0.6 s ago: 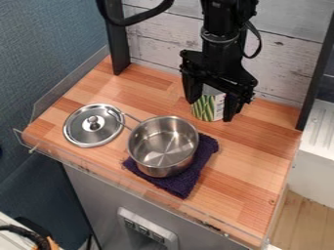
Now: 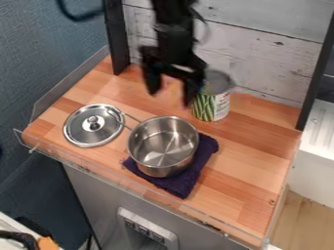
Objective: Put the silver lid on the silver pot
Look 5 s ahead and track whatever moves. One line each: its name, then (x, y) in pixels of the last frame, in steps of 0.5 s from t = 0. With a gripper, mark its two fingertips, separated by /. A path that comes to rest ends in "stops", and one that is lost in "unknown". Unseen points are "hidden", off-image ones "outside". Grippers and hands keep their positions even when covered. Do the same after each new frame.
silver lid: (93, 125) (93, 125) (93, 125) (93, 125) (94, 123) (95, 121) (95, 121) (95, 120) (89, 111) (74, 87) (107, 109)
black robot gripper: (152, 94)/(186, 106) (124, 103)/(156, 114) (96, 111)/(127, 122) (68, 120)/(97, 130) (69, 120)/(96, 130) (76, 118)/(103, 128) (81, 114)/(108, 125) (84, 113)/(106, 123) (82, 107)/(93, 112) (65, 83)/(78, 87) (99, 106)/(112, 112)

